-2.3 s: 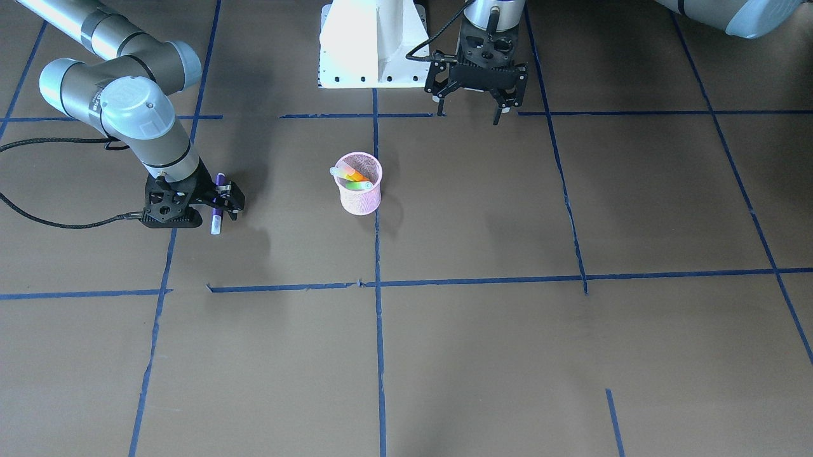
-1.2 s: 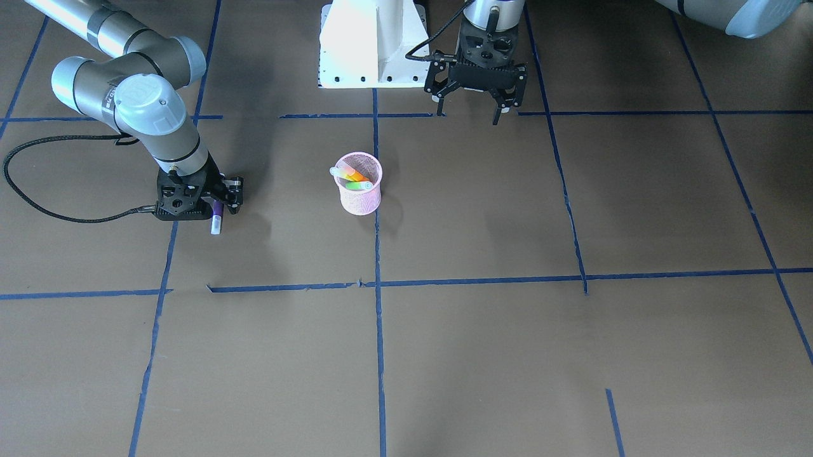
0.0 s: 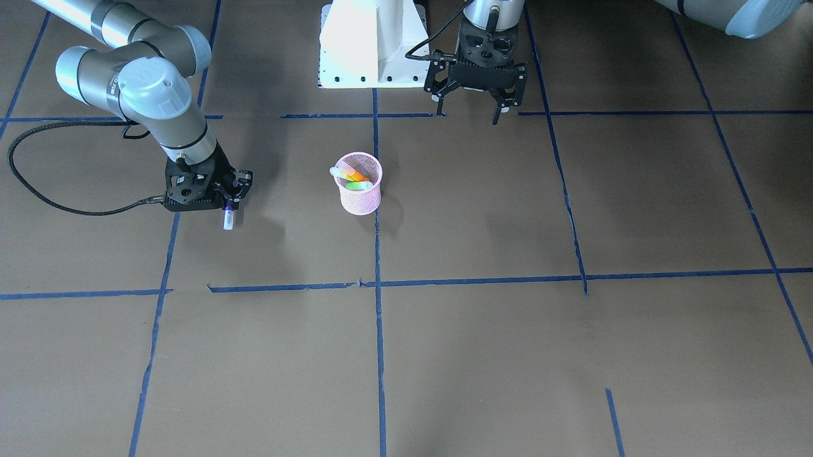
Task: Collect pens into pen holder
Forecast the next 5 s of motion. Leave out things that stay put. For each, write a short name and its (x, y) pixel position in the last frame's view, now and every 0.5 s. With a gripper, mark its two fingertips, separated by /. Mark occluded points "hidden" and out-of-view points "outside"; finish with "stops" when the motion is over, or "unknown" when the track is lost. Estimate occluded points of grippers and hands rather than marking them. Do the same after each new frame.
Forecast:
purple highlighter pen: (230, 201) (253, 194) (277, 187) (322, 168) (336, 156) (343, 158) (349, 159) (357, 170) (368, 186) stops
robot's left gripper: (491, 122)/(441, 113) (495, 124)/(446, 116) (497, 125)/(447, 118) (496, 132)/(447, 125) (500, 146)/(452, 141) (502, 147)/(455, 142) (502, 147)/(455, 142) (502, 147)/(455, 142) (502, 147)/(455, 142) (503, 146)/(455, 141) (533, 154)/(483, 149)
robot's right gripper: (236, 209)/(228, 209) (244, 202)/(235, 202) (279, 194)/(269, 194) (327, 174)/(317, 175) (343, 160)/(334, 162) (349, 170)/(340, 171) (357, 165)/(347, 166) (378, 156)/(348, 160) (391, 154)/(343, 159) (354, 162)/(304, 161) (275, 166)/(219, 172)

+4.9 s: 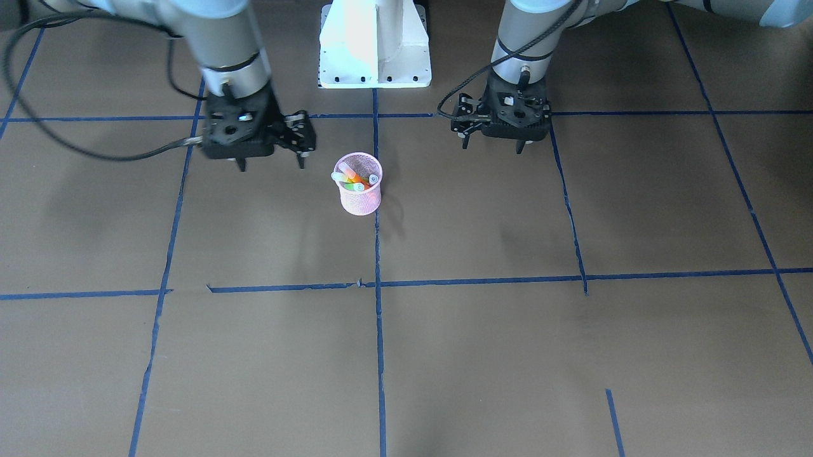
robot's left gripper: (516, 150)/(468, 145) (606, 166)/(555, 160) (753, 167)/(697, 157) outside outside outside outside outside stops
robot's right gripper: (302, 164)/(248, 168) (205, 175)/(146, 186) (45, 179)/outside outside outside outside outside outside outside stops

